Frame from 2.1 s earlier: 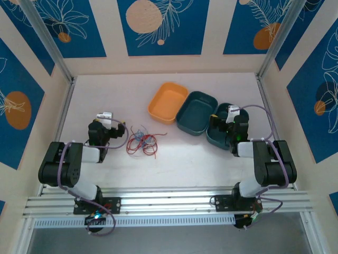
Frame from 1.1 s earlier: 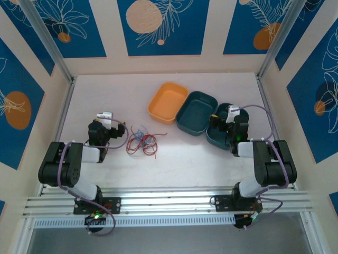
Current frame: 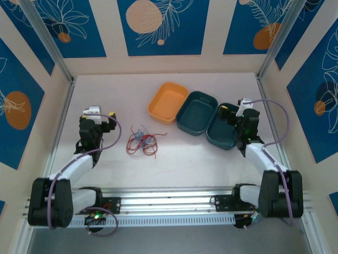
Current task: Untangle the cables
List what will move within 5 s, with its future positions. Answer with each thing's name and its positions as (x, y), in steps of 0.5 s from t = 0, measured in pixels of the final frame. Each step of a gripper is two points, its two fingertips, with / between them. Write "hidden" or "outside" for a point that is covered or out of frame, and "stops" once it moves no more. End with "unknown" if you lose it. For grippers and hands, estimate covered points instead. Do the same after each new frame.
red cable: (146, 142) (146, 142) (146, 142) (150, 142) (157, 142) (157, 142) (157, 142) (157, 142) (153, 138) (148, 131) (150, 136)
red cable: (142, 145) (142, 145) (142, 145) (146, 145) (153, 144) (153, 144) (153, 144) (152, 144) (148, 141) (144, 134) (144, 139)
red cable: (145, 145) (145, 145) (145, 145) (150, 145) (158, 145) (158, 145) (158, 145) (158, 145) (153, 141) (148, 134) (149, 138)
red cable: (139, 142) (139, 142) (139, 142) (144, 142) (151, 141) (151, 141) (151, 141) (149, 141) (145, 137) (142, 130) (143, 136)
blue cable bundle: (143, 139) (143, 139) (143, 139) (147, 138) (155, 138) (155, 138) (155, 138) (154, 138) (149, 134) (144, 128) (145, 133)
robot's left gripper: (90, 115)/(110, 113) (95, 126)/(111, 118) (119, 139)/(133, 132) (142, 142)/(147, 141) (141, 133)/(149, 130) (117, 143)/(132, 135) (116, 145)/(132, 136) (119, 145)/(134, 136) (121, 147)/(137, 139) (122, 141)/(135, 134) (126, 135)/(135, 129)
robot's right gripper: (225, 108)/(243, 110) (214, 108)/(234, 111) (174, 121)/(188, 121) (164, 136)/(175, 136) (161, 138)/(168, 138) (155, 140)/(158, 140) (156, 138)/(159, 138) (155, 139)/(159, 138) (155, 138)/(156, 138) (147, 125)/(147, 125) (147, 132)/(148, 132)

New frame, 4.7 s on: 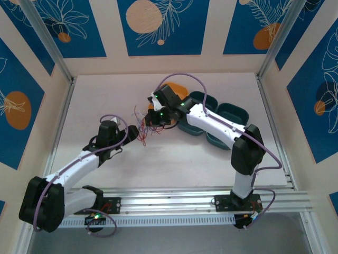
red cable: (148, 126) (151, 142) (154, 142) (157, 142) (157, 142) (157, 142) (157, 142) (151, 138) (145, 134) (145, 127) (146, 119)
red cable: (145, 130) (144, 146) (147, 147) (149, 148) (149, 148) (149, 148) (149, 148) (145, 145) (140, 143) (138, 142) (137, 142)
red cable: (148, 129) (149, 144) (151, 145) (153, 146) (153, 146) (153, 146) (153, 146) (148, 144) (145, 141) stops
red cable: (143, 126) (143, 143) (143, 146) (144, 149) (144, 149) (144, 149) (144, 149) (142, 147) (138, 144) (136, 143) (135, 142)
blue cable bundle: (146, 124) (144, 139) (147, 142) (149, 144) (149, 144) (149, 144) (149, 144) (143, 142) (137, 142) (135, 142) (134, 143)
robot's left gripper: (126, 136)/(136, 130) (122, 137)/(133, 130) (121, 140)/(132, 132) (115, 142)/(128, 133) (113, 145)/(126, 135) (113, 146)/(126, 136) (113, 146)/(126, 136) (118, 141)/(131, 132) (123, 137)/(135, 129) (126, 140)/(132, 136) (126, 140)/(129, 138)
robot's right gripper: (147, 123)/(147, 123) (149, 136)/(150, 136) (152, 139)/(157, 139) (145, 141)/(147, 140) (148, 141)/(151, 140) (149, 141)/(152, 140) (150, 143)/(151, 142) (145, 135)/(145, 134) (139, 124)/(139, 124) (137, 116)/(137, 116) (144, 107)/(144, 106)

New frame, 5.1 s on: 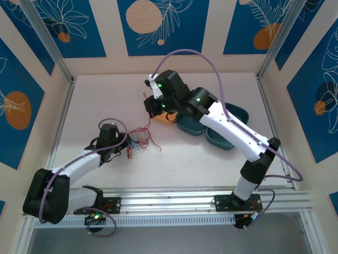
red cable: (146, 118) (174, 108) (211, 111) (231, 118) (230, 124) (226, 129) stops
robot's left gripper: (125, 141)/(128, 138) (122, 142)/(129, 137) (118, 142)/(131, 132) (118, 141)/(131, 132) (118, 140)/(131, 131) (117, 140)/(131, 130) (117, 140)/(131, 131) (117, 140)/(131, 131) (117, 142)/(131, 132) (114, 144)/(127, 133) (114, 147)/(127, 135)
robot's right gripper: (147, 104)/(148, 104) (175, 89)/(175, 89) (221, 97)/(221, 97) (244, 109)/(245, 109) (235, 112)/(236, 112) (230, 123)/(230, 123) (227, 129)/(229, 129) (226, 119)/(235, 122) (189, 115)/(198, 116) (142, 136)/(147, 135) (137, 145)/(140, 144)

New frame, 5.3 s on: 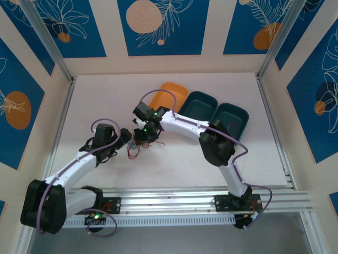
red cable: (138, 142) (140, 143) (143, 144) (144, 143) (145, 144) (148, 143) (157, 140) (165, 136) (176, 132) (192, 128) (205, 120)
red cable: (146, 139) (148, 141) (149, 141) (150, 140) (150, 140) (150, 140) (153, 139) (156, 138) (160, 138) stops
red cable: (137, 142) (138, 143) (140, 144) (141, 144) (141, 144) (142, 143) (143, 142) (144, 140) (144, 139) (144, 139) (140, 138)
blue cable bundle: (135, 143) (138, 144) (142, 144) (145, 142) (145, 141) (144, 140) (143, 138) (141, 137) (138, 136) (133, 136) (130, 136)
robot's left gripper: (114, 147)/(127, 135) (119, 145)/(130, 135) (132, 144)/(142, 137) (135, 144)/(140, 140) (135, 142)/(140, 139) (138, 139)/(141, 137) (135, 136)/(136, 135) (131, 135)/(132, 135) (131, 136)/(131, 135) (125, 137)/(125, 137) (117, 139)/(117, 139)
robot's right gripper: (138, 144)/(141, 144) (141, 144)/(141, 144) (152, 142)/(152, 142) (151, 142)/(153, 142) (152, 147)/(156, 147) (153, 150)/(154, 150) (161, 146)/(162, 146) (177, 140)/(178, 140) (194, 132)/(194, 132) (202, 129)/(202, 129) (204, 120)/(204, 119)

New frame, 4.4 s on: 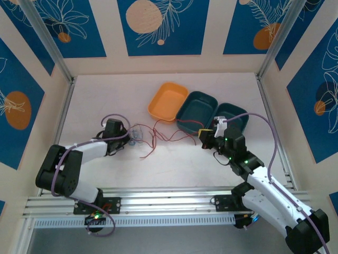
red cable: (189, 130) (202, 122) (216, 114) (230, 116) (230, 124) (226, 125) (222, 125) (222, 126) stops
red cable: (144, 139) (141, 138) stops
blue cable bundle: (134, 136) (130, 136) (127, 136) stops
robot's left gripper: (126, 137)/(126, 137) (118, 139)/(118, 139) (116, 140)/(117, 140) (116, 141)/(117, 140) (117, 141)/(117, 141) (117, 140)/(119, 139) (113, 141)/(121, 135) (108, 143)/(123, 133) (112, 141)/(126, 132) stops
robot's right gripper: (201, 131)/(201, 130) (202, 123)/(203, 123) (222, 106)/(222, 106) (240, 114)/(240, 115) (236, 127)/(236, 127) (228, 134)/(228, 134) (225, 131)/(232, 135) (225, 127)/(234, 132) (182, 134)/(191, 134) (158, 132)/(165, 131) (160, 136)/(167, 135)

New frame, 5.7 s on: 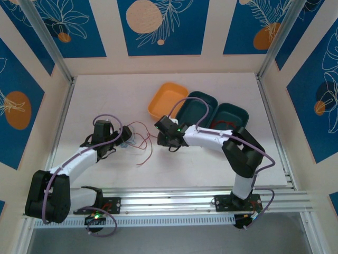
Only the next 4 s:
red cable: (162, 139) (163, 139) (163, 139) (161, 144) (173, 138) (186, 132) (198, 126) (217, 118) (223, 114)
robot's left gripper: (113, 141)/(127, 132) (113, 141)/(128, 132) (114, 141)/(128, 132) (123, 129)/(134, 122) (141, 130)/(147, 126) (141, 131)/(142, 130) (136, 134)/(138, 133) (134, 134)/(140, 130) (131, 132)/(142, 126)
robot's right gripper: (162, 140)/(170, 140) (168, 139)/(176, 140) (171, 135)/(175, 136) (165, 138)/(165, 138) (161, 129)/(161, 129) (184, 114)/(184, 114) (214, 105)/(215, 105) (240, 98)/(240, 98) (249, 87)/(249, 87)

